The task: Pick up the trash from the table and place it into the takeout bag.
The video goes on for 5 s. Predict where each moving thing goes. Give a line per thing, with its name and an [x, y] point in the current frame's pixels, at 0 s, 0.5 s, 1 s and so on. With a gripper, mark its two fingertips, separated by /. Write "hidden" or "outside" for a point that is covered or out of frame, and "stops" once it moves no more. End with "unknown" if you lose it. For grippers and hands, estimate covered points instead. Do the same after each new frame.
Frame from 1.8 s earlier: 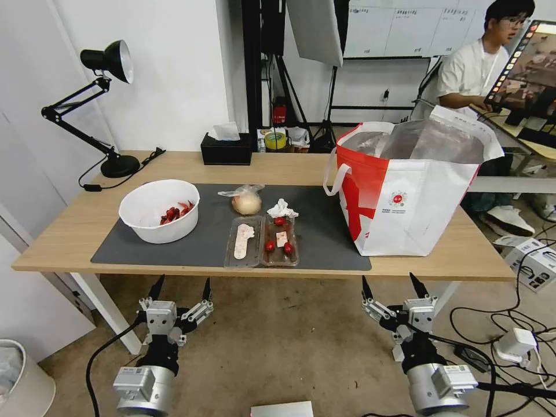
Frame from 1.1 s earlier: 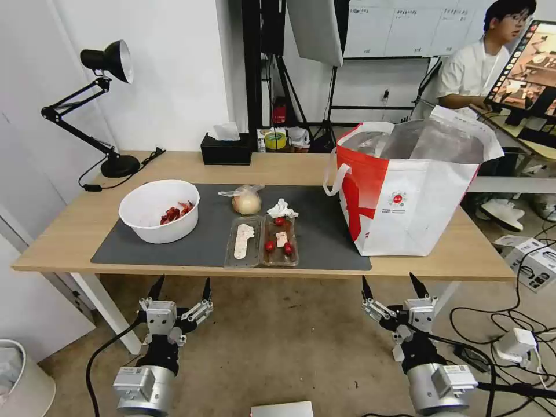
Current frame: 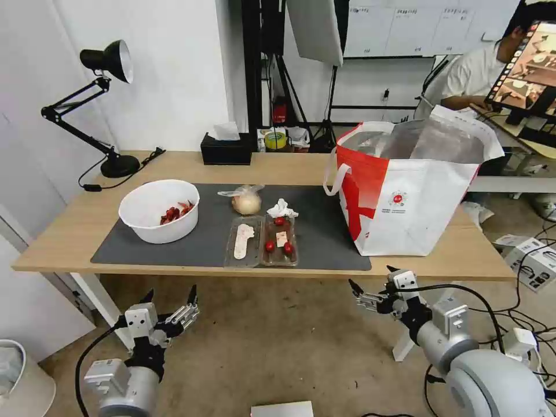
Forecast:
robot's left gripper: [151, 293]/[195, 286] [153, 289]/[197, 282] [169, 290]/[205, 277] [196, 295]/[223, 276] [212, 288]/[231, 264] [223, 279]/[241, 254] [238, 280]/[257, 255] [243, 274]/[262, 249] [249, 273]/[267, 248] stops
robot's right gripper: [389, 268]/[350, 281] [388, 269]/[350, 282] [381, 262]/[343, 276] [369, 255]/[333, 269] [367, 256]/[331, 269] [364, 259]/[328, 272] [365, 259]/[329, 271] [368, 258]/[332, 271] [372, 258]/[336, 270] stops

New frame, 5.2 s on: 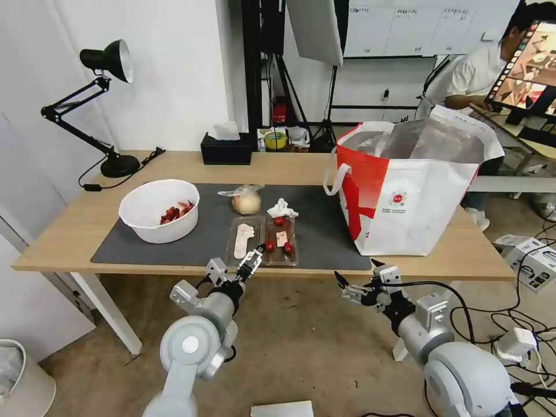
clear plastic clamshell box with cherry tomatoes: [262, 241] [262, 237] [264, 235] [267, 234] [275, 233] [280, 238] stops
robot's left gripper: [248, 270]/[264, 245] [243, 264]/[259, 238] [238, 251]/[252, 225] [242, 245]/[255, 218] [258, 245]/[273, 220] [277, 244]/[296, 222] [244, 219]/[267, 216] [263, 234]/[271, 237] [278, 237]/[278, 237] [278, 242]/[278, 242] [278, 246]/[278, 246]
robot's right gripper: [373, 262]/[336, 274] [372, 264]/[336, 276] [372, 265]/[335, 277] [371, 267]/[334, 279] [376, 269]/[339, 280] [386, 270]/[348, 281] [387, 265]/[349, 276] [378, 257]/[344, 259] [367, 251]/[340, 243] [358, 241]/[335, 229] [329, 229]/[308, 213]

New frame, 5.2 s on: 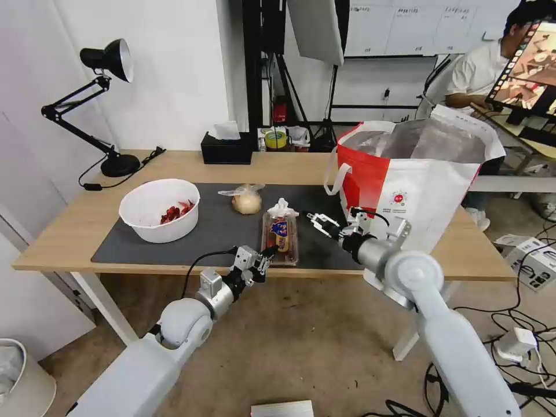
clear plastic clamshell box with cherry tomatoes: [280, 239] [279, 238] [279, 238] [279, 238] [280, 238] [280, 238] [280, 238] [279, 239] [274, 239] [274, 240] [277, 218]
robot's left gripper: [278, 247]/[278, 247] [277, 248]/[277, 248] [276, 248]/[276, 249] [276, 248]/[277, 248] [276, 248]/[276, 248] [277, 248]/[277, 248] [277, 248]/[277, 248] [279, 249]/[279, 249] [276, 247]/[276, 247] [271, 243]/[271, 243] [245, 241]/[246, 241]
robot's right gripper: [325, 229]/[303, 213] [315, 237]/[292, 223] [309, 235]/[285, 220] [305, 233]/[280, 219] [300, 232]/[274, 217] [296, 235]/[271, 220] [291, 237]/[266, 221] [286, 238]/[265, 224] [281, 238]/[271, 233] [279, 236]/[279, 236] [277, 229]/[277, 229]

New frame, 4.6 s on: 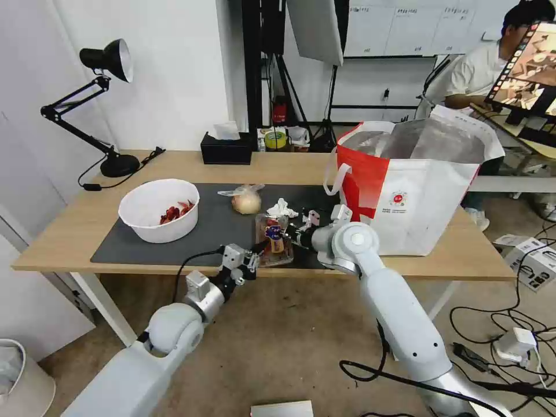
clear plastic clamshell box with cherry tomatoes: [275, 240] [278, 210] [282, 180] [339, 126] [393, 121] [397, 136] [390, 150] hidden hidden hidden hidden
robot's left gripper: [265, 241]/[265, 241] [236, 246]/[236, 246] [198, 252]/[218, 259] [185, 255]/[221, 265] [187, 253]/[223, 264] [191, 253]/[226, 264] [193, 252]/[228, 263] [189, 249]/[225, 259] [186, 250]/[222, 260] [183, 251]/[218, 261] [175, 262]/[210, 271]
robot's right gripper: [278, 235]/[278, 235] [278, 222]/[278, 222] [287, 166]/[287, 166] [351, 107]/[351, 106] [414, 108]/[414, 108] [397, 135]/[397, 135] [402, 142]/[394, 134] [397, 132]/[379, 112] [343, 137]/[312, 140] [341, 201]/[310, 214] [354, 244]/[323, 255]

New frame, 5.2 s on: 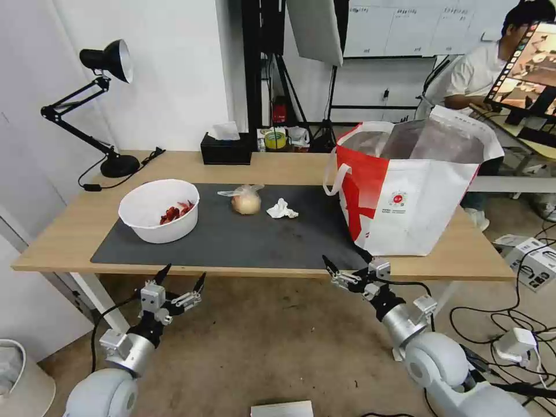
robot's left gripper: [169, 266]/[205, 275] [162, 272]/[198, 279] [157, 269]/[194, 276] [157, 269]/[194, 275] [156, 268]/[193, 274] [157, 268]/[194, 274] [160, 268]/[196, 273] [159, 268]/[195, 274] [160, 268]/[196, 273] stops
robot's right gripper: [355, 248]/[324, 258] [365, 244]/[333, 253] [362, 248]/[330, 256] [359, 258]/[327, 266] [356, 258]/[324, 265] [355, 255]/[322, 258] [325, 215]/[293, 220] [303, 192]/[273, 197] [297, 200]/[268, 205] [293, 205]/[265, 210] [296, 207]/[268, 212]

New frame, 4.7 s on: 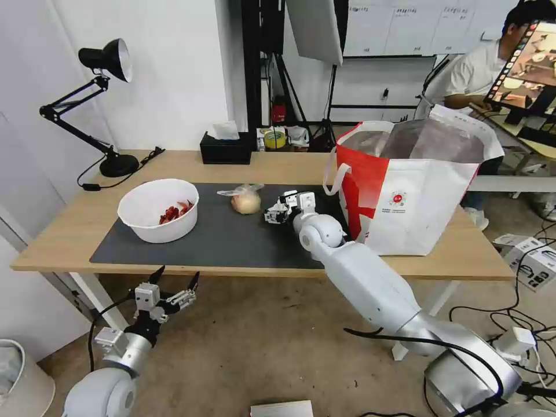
crumpled white tissue: [281, 209] [281, 209] [281, 208] [280, 192] [324, 138] [377, 130] [409, 134] [409, 135] hidden hidden hidden
robot's left gripper: [163, 268]/[199, 273] [164, 269]/[200, 274] [164, 269]/[200, 274] [163, 267]/[199, 273] [163, 269]/[200, 274] [173, 264]/[210, 271] [171, 261]/[209, 269] [173, 261]/[211, 269] [172, 261]/[209, 268] [167, 261]/[205, 267] [164, 266]/[202, 272]
robot's right gripper: [295, 206]/[267, 212] [292, 209]/[270, 213] [284, 212]/[277, 213] [277, 195]/[276, 195] [314, 142]/[314, 142] [403, 126]/[403, 126] [415, 139]/[402, 140] [431, 137]/[395, 140] [377, 124]/[341, 130] [346, 186]/[312, 198] [353, 243]/[319, 252]

